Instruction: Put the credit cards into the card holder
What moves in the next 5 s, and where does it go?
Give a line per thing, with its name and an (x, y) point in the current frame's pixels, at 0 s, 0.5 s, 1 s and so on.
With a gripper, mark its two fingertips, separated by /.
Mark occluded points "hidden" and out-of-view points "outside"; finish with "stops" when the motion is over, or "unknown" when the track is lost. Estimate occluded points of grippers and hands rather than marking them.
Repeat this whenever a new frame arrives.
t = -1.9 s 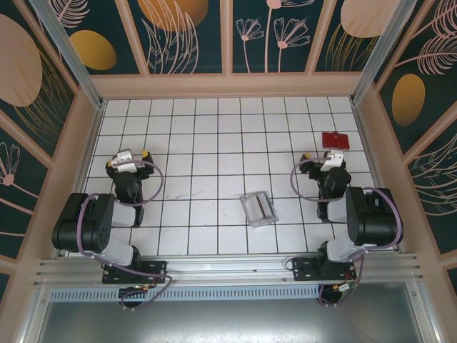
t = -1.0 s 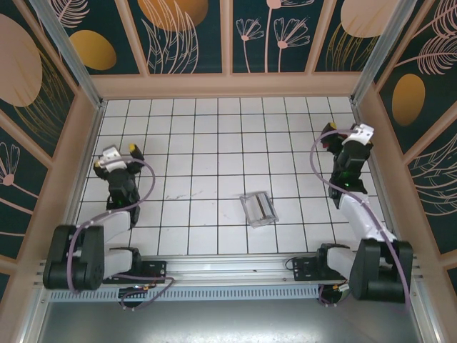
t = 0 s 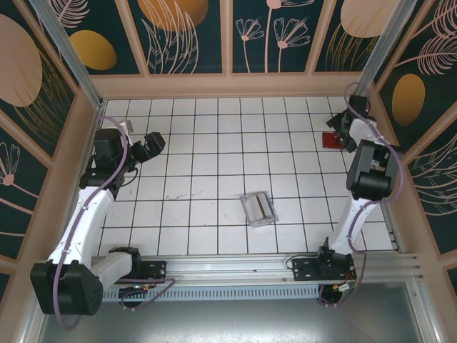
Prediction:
red card holder: (336, 141) (324, 140) (277, 155) (249, 165) (248, 165) (244, 165) (241, 153) (232, 155) (230, 161) (227, 155) (228, 137)
robot's left gripper: (140, 148)/(160, 138) (141, 152)/(159, 140) (149, 156)/(165, 143) (167, 163)/(184, 151) (180, 164)/(195, 155) (181, 164)/(197, 154) (190, 146)/(204, 137) (194, 119)/(208, 124) (216, 144)/(222, 158) (225, 151)/(225, 152) (221, 131)/(222, 131)
robot's right gripper: (334, 127)/(349, 144) (330, 124)/(341, 138) (257, 140)/(268, 152) (265, 145)/(274, 153) (257, 160)/(263, 166) (253, 162)/(256, 164) (252, 153)/(252, 153) (239, 147)/(239, 147) (235, 157)/(235, 157) (232, 153)/(233, 150) (251, 135)/(258, 129)

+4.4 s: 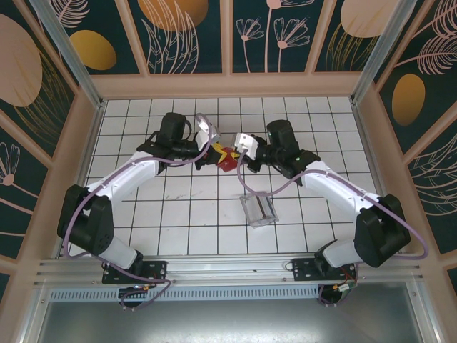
red card holder: (227, 159) (227, 140) (231, 123) (232, 123) (233, 127) (232, 134) (233, 137) (232, 141) (232, 155) (233, 169) (218, 160)
robot's left gripper: (224, 152)/(225, 154) (221, 134)/(222, 135) (223, 119)/(224, 119) (229, 126)/(230, 127) (228, 123)/(229, 123) (229, 132)/(230, 134) (227, 136)/(228, 137) (223, 138)/(224, 139) (205, 139)/(207, 139) (194, 159)/(202, 152) (183, 162)/(196, 156)
robot's right gripper: (232, 153)/(232, 153) (248, 140)/(255, 133) (246, 127)/(250, 132) (239, 128)/(241, 138) (236, 127)/(237, 136) (235, 136)/(236, 145) (233, 139)/(233, 148) (230, 145)/(230, 145) (227, 152)/(227, 153) (227, 153)/(227, 153) (216, 146)/(216, 146)

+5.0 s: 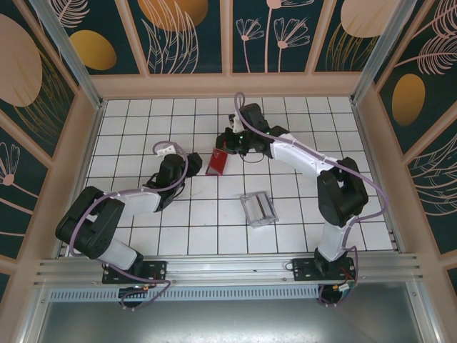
robot's left gripper: (183, 162)/(196, 156) (185, 170)/(198, 165) (194, 158)/(205, 157) (190, 165)/(196, 164) (201, 171)/(205, 169) (204, 163)/(204, 163) (205, 164)/(205, 164) (207, 163)/(207, 163) (209, 164)/(209, 163) (209, 165)/(209, 165) (206, 168)/(211, 165)
robot's right gripper: (216, 146)/(216, 146) (248, 160)/(248, 161) (253, 164)/(253, 164) (254, 166)/(254, 166) (254, 166)/(254, 166) (252, 163)/(257, 165) (226, 156)/(238, 158) (212, 169)/(230, 171) (213, 168)/(227, 171) (217, 168)/(228, 171) (218, 167)/(228, 170)

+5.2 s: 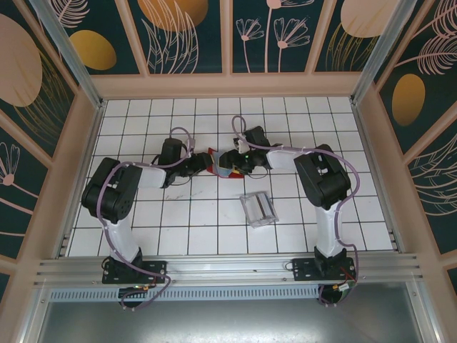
robot's left gripper: (207, 165)/(213, 161) (210, 163)/(211, 162) (212, 166)/(213, 166) (213, 165)/(213, 165) (213, 164)/(214, 163) (212, 166)/(213, 166) (209, 172)/(211, 168) (208, 171)/(213, 165) (191, 165)/(196, 158) (181, 168)/(187, 162) (190, 164)/(198, 162)
robot's right gripper: (220, 166)/(229, 169) (222, 166)/(230, 169) (225, 168)/(239, 169) (228, 168)/(243, 164) (215, 172)/(230, 167) (227, 169)/(243, 166) (224, 157)/(236, 158) (226, 168)/(237, 168) (219, 163)/(237, 162) (216, 171)/(236, 168) (233, 170)/(256, 167)

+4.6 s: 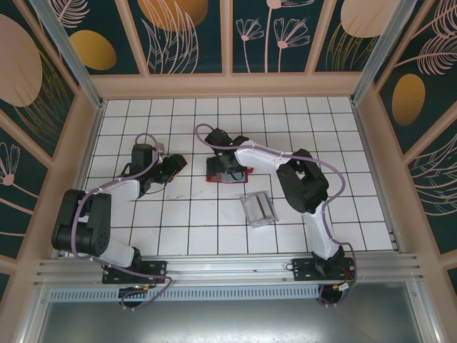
clear plastic card box: (259, 209) (259, 209) (260, 209) (263, 208) (266, 207) stops
gold credit card with black stripe: (261, 207) (261, 207) (261, 207) hidden hidden hidden hidden hidden (246, 165) (235, 169) (230, 170)
robot's left gripper: (181, 168)/(186, 162) (191, 171)/(199, 169) (204, 186)/(212, 186) (201, 188)/(210, 188) (199, 186)/(208, 187) (198, 187)/(207, 187) (197, 188)/(206, 188) (190, 175)/(202, 172) (200, 170)/(209, 167) (203, 171)/(205, 171) (203, 172)/(204, 172)
robot's right gripper: (215, 171)/(236, 167) (240, 178)/(260, 175) (249, 203)/(263, 201) (256, 211)/(274, 207) (263, 204)/(278, 200) (267, 201)/(275, 199) (269, 200)/(269, 200) (256, 174)/(256, 174) (245, 163)/(245, 163) (236, 169)/(237, 169) (233, 170)/(234, 171)

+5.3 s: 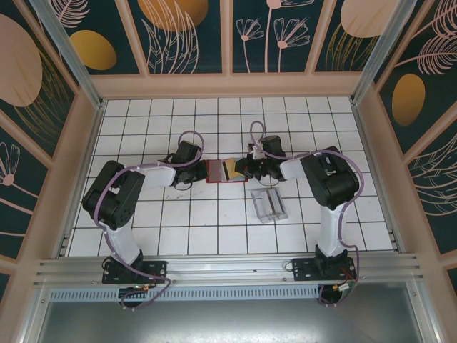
robot's right gripper: (233, 169)/(233, 170) (231, 169)/(231, 170) (225, 168)/(228, 170) (227, 165)/(233, 168) (227, 166)/(233, 168) (222, 167)/(227, 168) (225, 166)/(233, 167) (227, 166)/(236, 166) (222, 169)/(232, 169) (226, 164)/(237, 163) (223, 167)/(233, 167)

